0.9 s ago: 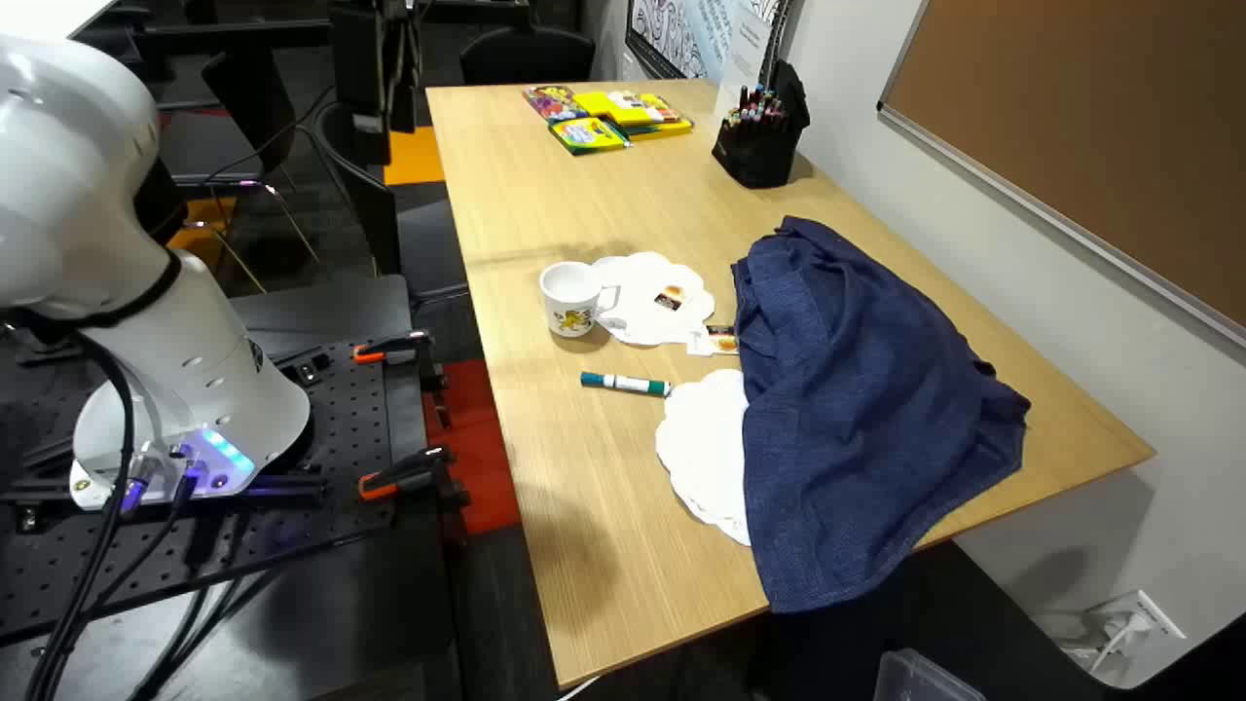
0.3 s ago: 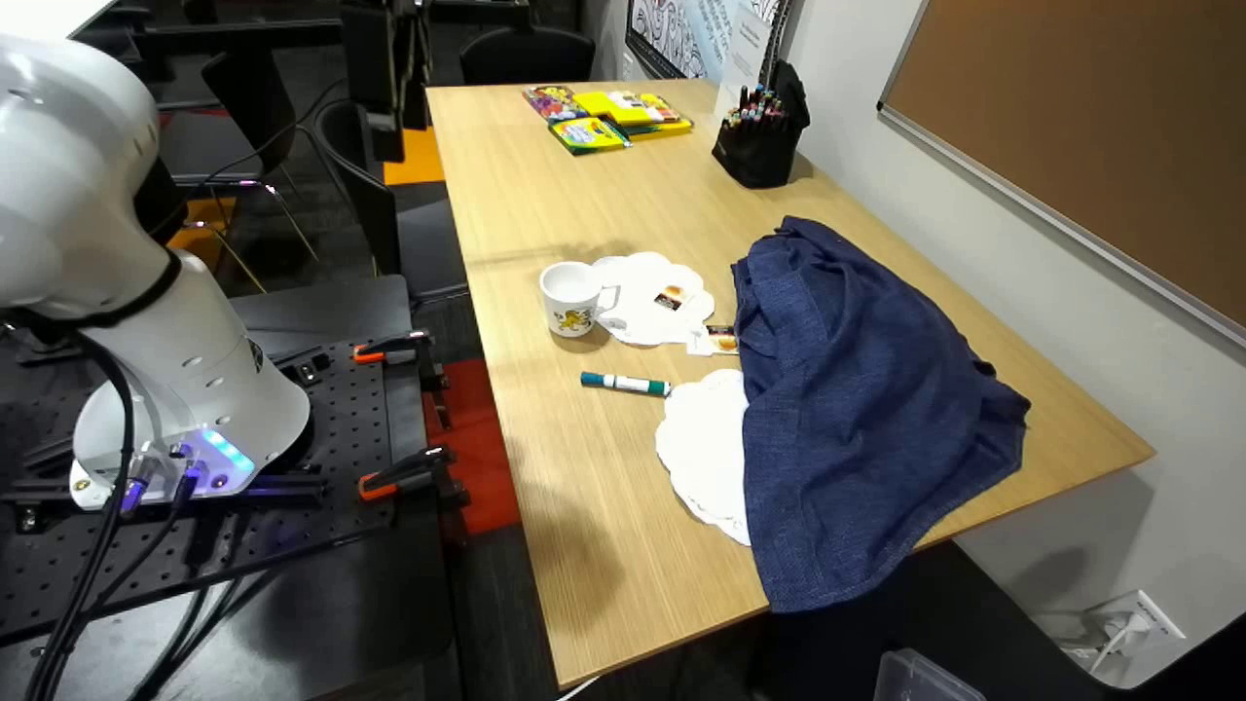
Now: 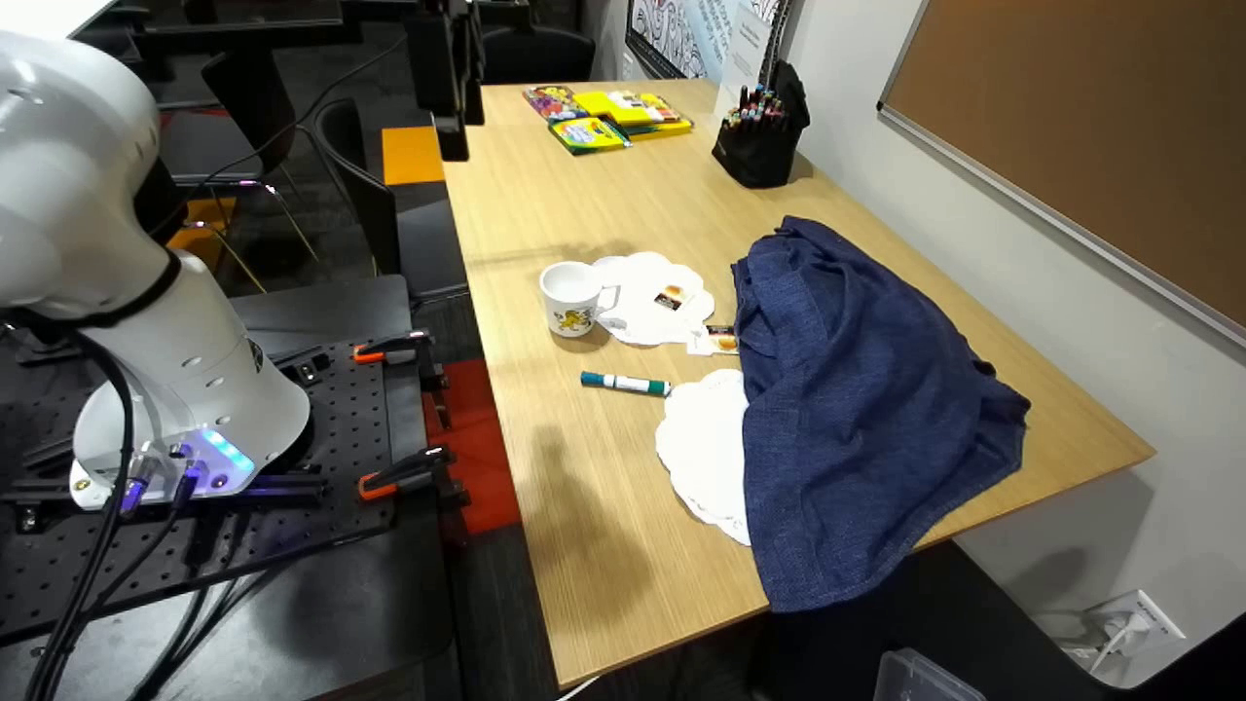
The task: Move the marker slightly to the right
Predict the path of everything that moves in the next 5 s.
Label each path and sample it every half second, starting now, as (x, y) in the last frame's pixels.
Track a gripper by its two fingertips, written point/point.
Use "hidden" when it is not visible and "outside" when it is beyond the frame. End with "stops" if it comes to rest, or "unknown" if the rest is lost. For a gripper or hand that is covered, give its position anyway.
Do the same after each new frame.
green and white marker: (625, 384) (625, 384) (625, 384) (625, 384) (625, 384) (625, 384) (625, 384) (630, 385) (641, 389) (652, 393) (655, 411)
gripper: (464, 158)/(476, 125) (572, 200)/(576, 162) (609, 288)/(612, 246) (612, 349)/(616, 309) (615, 350)/(619, 310) (611, 377)/(615, 335) (627, 390)/(627, 347) (634, 398)/(636, 366) (639, 384)/(640, 375) (665, 397)/(666, 388) (653, 433)/(658, 423)

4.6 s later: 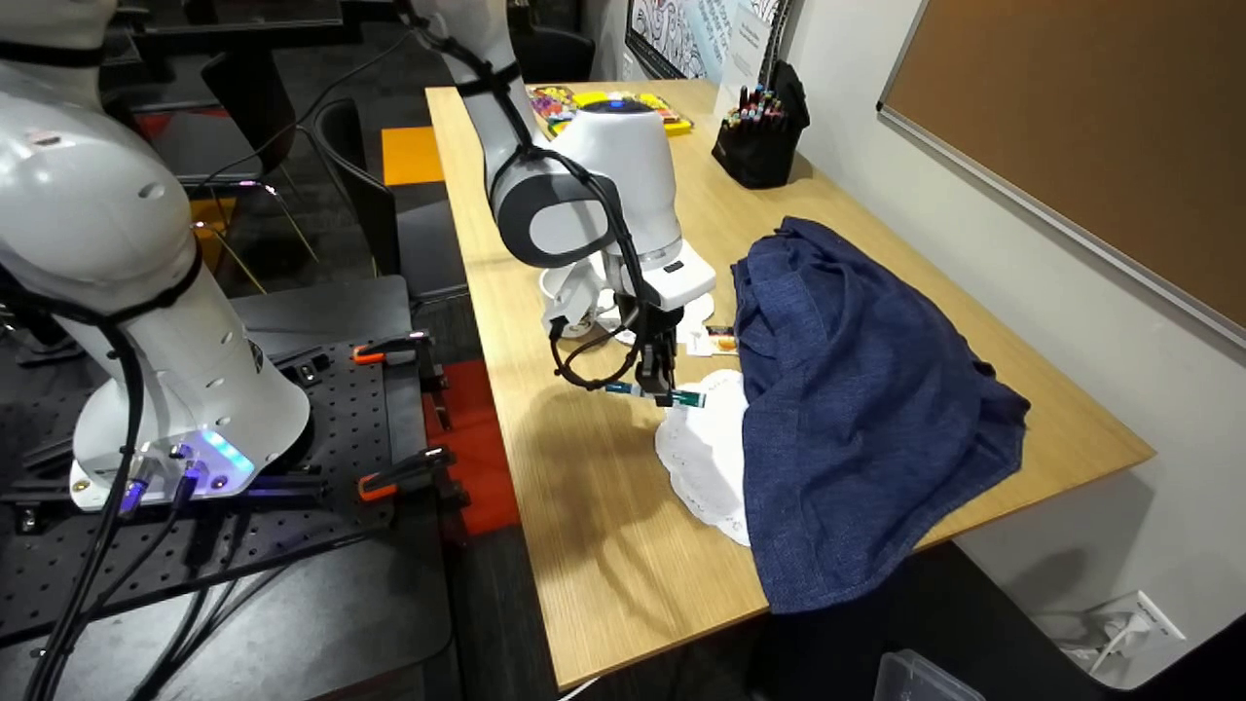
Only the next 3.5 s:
green and white marker: (654, 393) (655, 416) (656, 438) (664, 462) (656, 482) stops
gripper: (667, 402)/(669, 392) (652, 442)/(657, 432) (658, 461)/(668, 451) (663, 473)/(675, 465) (654, 492)/(672, 484) (641, 498)/(691, 474) (622, 497)/(684, 465) (625, 487)/(695, 452)

